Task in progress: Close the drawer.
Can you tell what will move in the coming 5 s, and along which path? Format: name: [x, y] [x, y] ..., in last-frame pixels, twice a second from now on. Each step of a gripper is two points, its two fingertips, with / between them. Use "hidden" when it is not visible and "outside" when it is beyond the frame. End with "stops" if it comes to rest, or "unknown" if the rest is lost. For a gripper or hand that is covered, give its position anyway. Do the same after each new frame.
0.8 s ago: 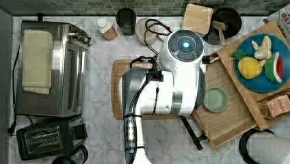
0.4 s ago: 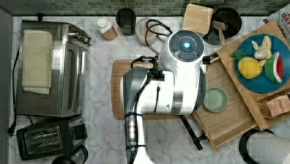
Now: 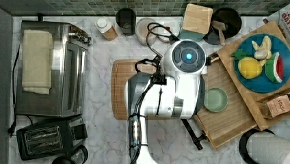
wooden drawer with black handle: [215, 103] [215, 103] [215, 103] [215, 103] [215, 103] [215, 103] [215, 103] [215, 103] [215, 103] [216, 102] [225, 98]
small green bowl: [215, 100] [215, 100] [215, 100] [215, 100] [215, 100] [215, 100] [215, 100] [215, 100] [215, 100] [217, 99] [226, 93]
gripper: [169, 74]/[166, 72] [162, 91]/[158, 90] [158, 106]/[154, 106] [158, 108]/[155, 110] [161, 116]/[158, 118] [164, 116]/[161, 118] [172, 108]/[169, 110] [172, 123]/[169, 125] [173, 119]/[170, 121] [180, 113]/[177, 115] [189, 114]/[187, 116]

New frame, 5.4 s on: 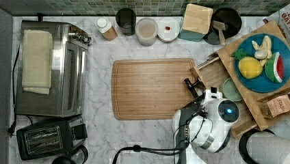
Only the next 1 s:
wooden drawer with black handle: [232, 93] [241, 88] [250, 83]
gripper: [199, 114]/[196, 116] [209, 112]/[206, 114] [219, 109]/[216, 110]

